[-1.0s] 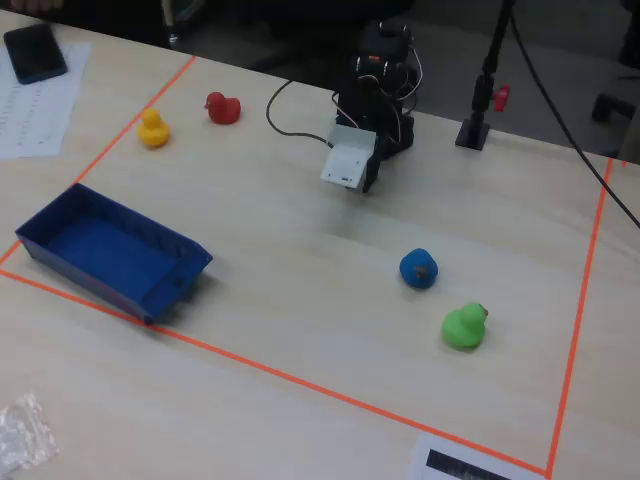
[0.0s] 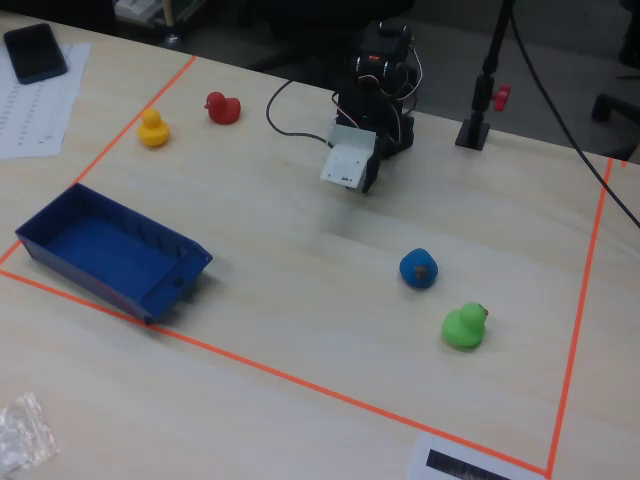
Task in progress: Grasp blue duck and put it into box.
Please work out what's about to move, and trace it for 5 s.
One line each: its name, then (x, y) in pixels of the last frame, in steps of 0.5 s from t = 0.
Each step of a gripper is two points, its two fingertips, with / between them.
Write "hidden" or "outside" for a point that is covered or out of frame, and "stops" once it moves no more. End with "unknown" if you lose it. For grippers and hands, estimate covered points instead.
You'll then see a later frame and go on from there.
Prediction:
blue rubber duck: (419, 269) (419, 269) (419, 269) (419, 269) (419, 269) (419, 269) (419, 269) (419, 269) (420, 269) (407, 263) (363, 242)
gripper: (350, 191)/(359, 193) (350, 191)/(359, 193) (350, 191)/(359, 193) (350, 191)/(359, 193) (351, 190)/(352, 190) (360, 193)/(378, 194) (388, 229)/(422, 229) (405, 256)/(442, 257) (405, 271)/(441, 272) (399, 281)/(428, 282) (363, 267)/(376, 268)

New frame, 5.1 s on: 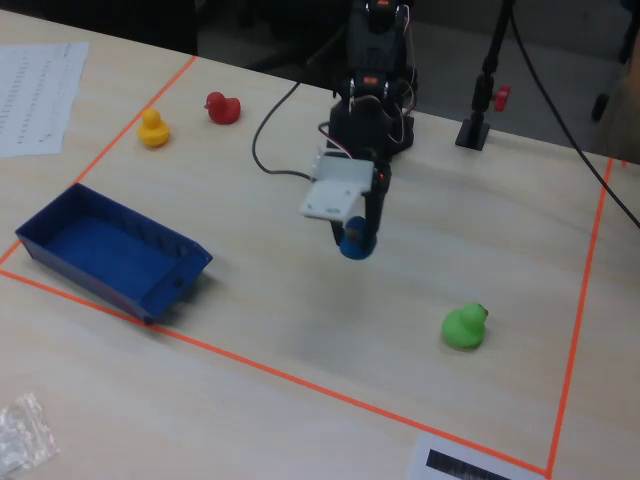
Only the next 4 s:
blue rubber duck: (357, 239) (256, 250) (155, 262) (135, 270) (131, 274) stops
gripper: (347, 255)/(360, 257) (128, 199)/(135, 204) (118, 264)/(122, 270) (115, 257)/(131, 279) (118, 179)/(120, 182) (338, 182)/(338, 182) (351, 189)/(351, 189) stops

